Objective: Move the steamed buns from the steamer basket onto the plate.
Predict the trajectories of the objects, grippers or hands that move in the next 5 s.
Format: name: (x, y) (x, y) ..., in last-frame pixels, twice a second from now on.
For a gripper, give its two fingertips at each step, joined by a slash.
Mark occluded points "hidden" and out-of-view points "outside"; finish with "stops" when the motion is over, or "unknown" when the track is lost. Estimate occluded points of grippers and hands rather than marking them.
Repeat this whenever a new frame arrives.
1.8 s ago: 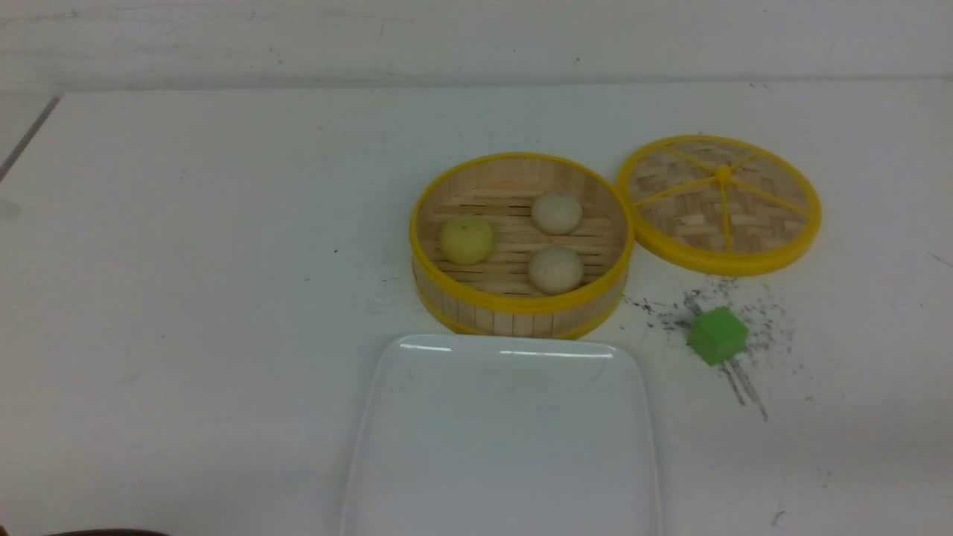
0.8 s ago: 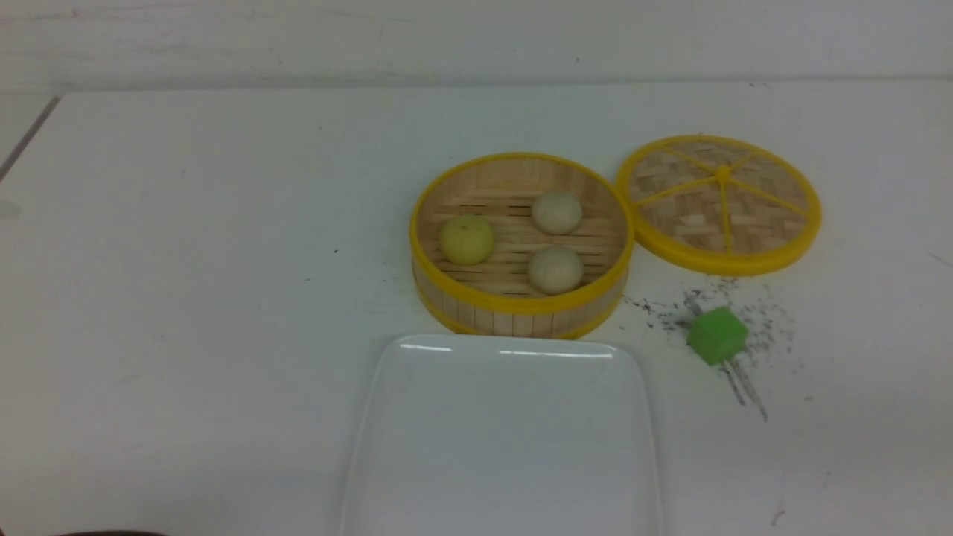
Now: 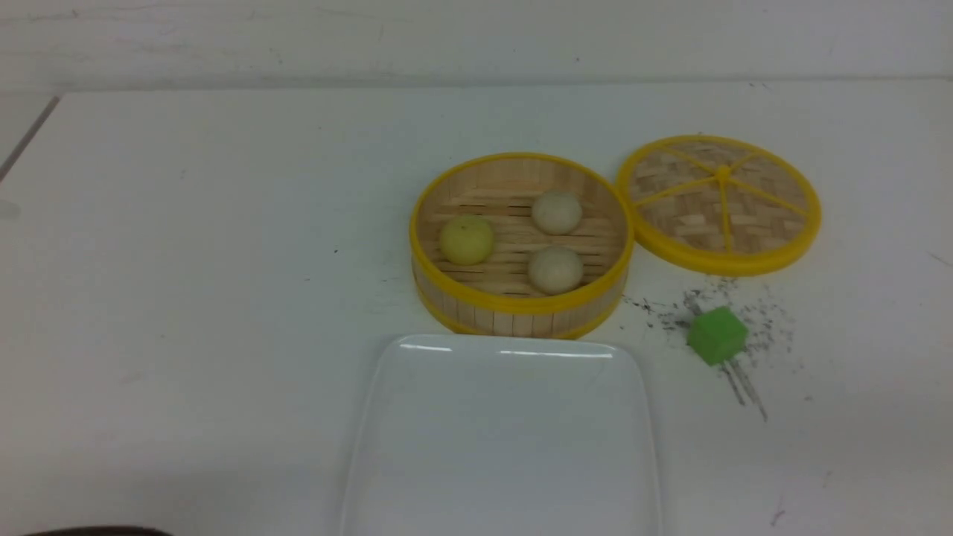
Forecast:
white steamed bun: (555, 270) (555, 270) (555, 270) (555, 270) (555, 270) (555, 270) (555, 270) (555, 270) (592, 309) (629, 348) (666, 387)
robot's left gripper: outside outside outside outside/(3, 210) outside/(8, 189) outside/(33, 199) outside/(39, 205) (1, 211)/(43, 210) stops
robot's right gripper: outside outside outside outside (759, 105)/(771, 97) (614, 194)/(628, 180) (570, 244)/(591, 222) (536, 255)/(559, 231) (546, 259)/(547, 257) (574, 142)/(575, 140) (649, 357)/(650, 355)

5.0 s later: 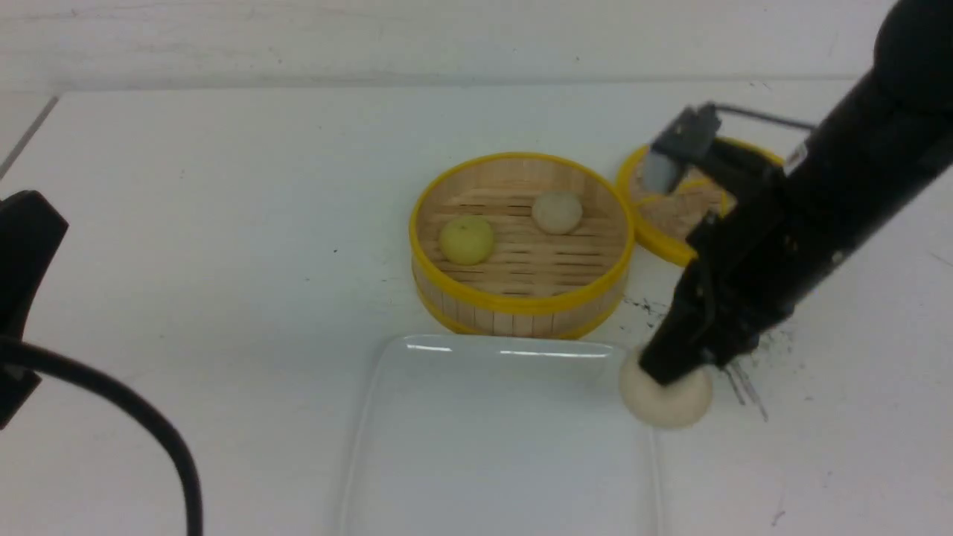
white steamed bun: (666, 387) (625, 458) (584, 529) (586, 530) stops
white steamed bun: (557, 211) (557, 211) (557, 211) (557, 211) (557, 211) (557, 211) (557, 211) (557, 211) (552, 211) (571, 184) (608, 141)
robot's left gripper: (2, 212)/(44, 211) (2, 212)/(44, 211) (15, 215)/(56, 216) (19, 220)/(62, 223) stops
robot's right gripper: (649, 357)/(650, 355) (586, 530)/(586, 528) (576, 521)/(576, 519) (581, 520)/(590, 494) (535, 259)/(566, 218) (597, 95)/(626, 78) (561, 196)/(584, 183) (562, 202)/(584, 188) (542, 209)/(555, 198) (553, 164)/(554, 163) (603, 85)/(603, 84)

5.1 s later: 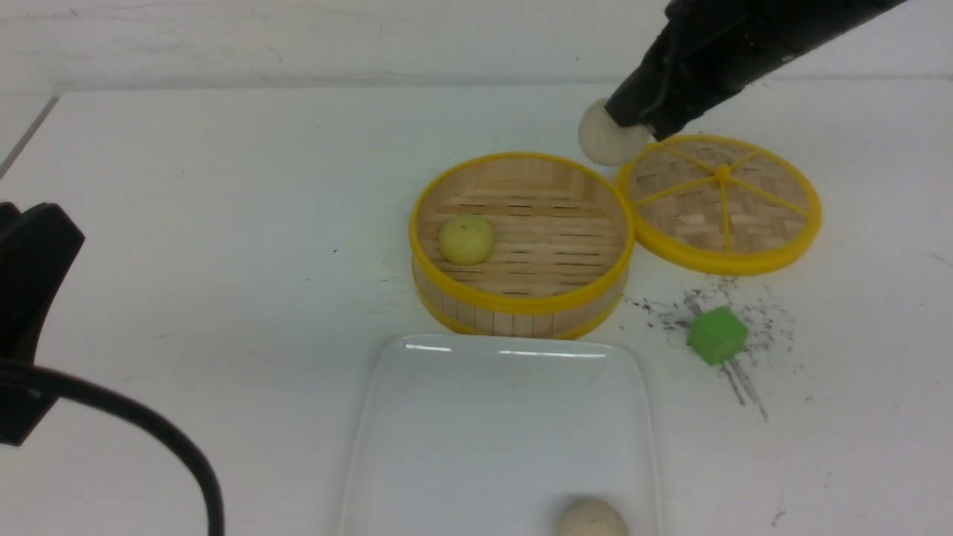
white steamed bun: (615, 132) (601, 318) (581, 430) (565, 431) (569, 427) (579, 428) (588, 429) stops
robot's left gripper: (19, 221)/(62, 224) (20, 222)/(63, 224) (22, 222)/(66, 225) (39, 229)/(81, 233) (40, 230)/(83, 235) (41, 232)/(84, 237) (41, 232)/(84, 237) (42, 232)/(85, 238) (49, 235)/(91, 241) (49, 235)/(91, 241) (56, 239)/(94, 241)
robot's right gripper: (616, 109)/(617, 108) (597, 323)/(597, 322) (567, 418)/(568, 417) (561, 423)/(562, 421) (562, 418)/(567, 403) (579, 196)/(624, 148) outside outside (882, 195)/(947, 162) outside outside

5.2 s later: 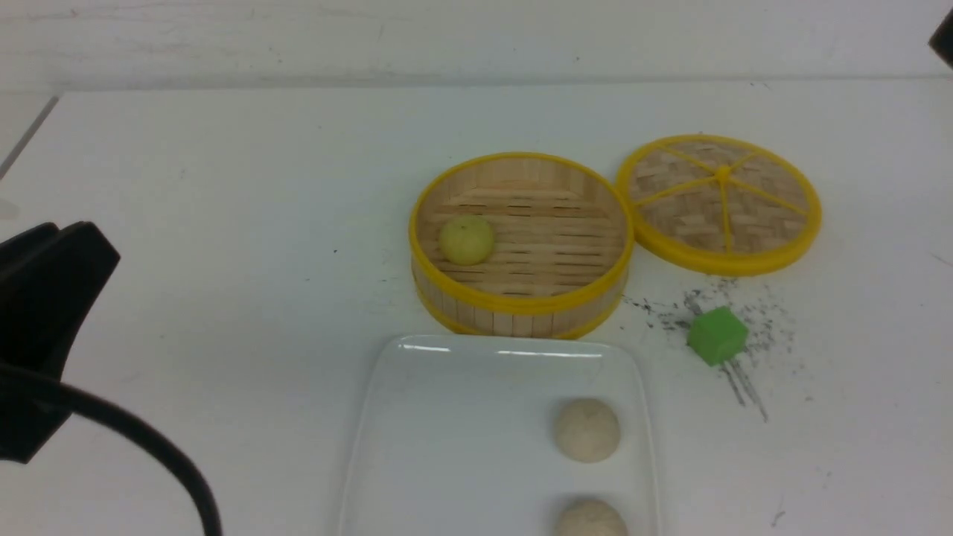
robot's left gripper: (60, 242)/(98, 242) (56, 240)/(93, 240) (24, 228)/(62, 226) (17, 226)/(56, 223) (17, 226)/(56, 223) outside/(37, 215) outside/(38, 215) (10, 224)/(50, 220) (21, 227)/(60, 225) stops
robot's right gripper: (935, 33)/outside (782, 142)/(789, 152) outside/(729, 490) (820, 410)/(845, 374) (894, 253)/(938, 231) outside outside outside outside outside outside

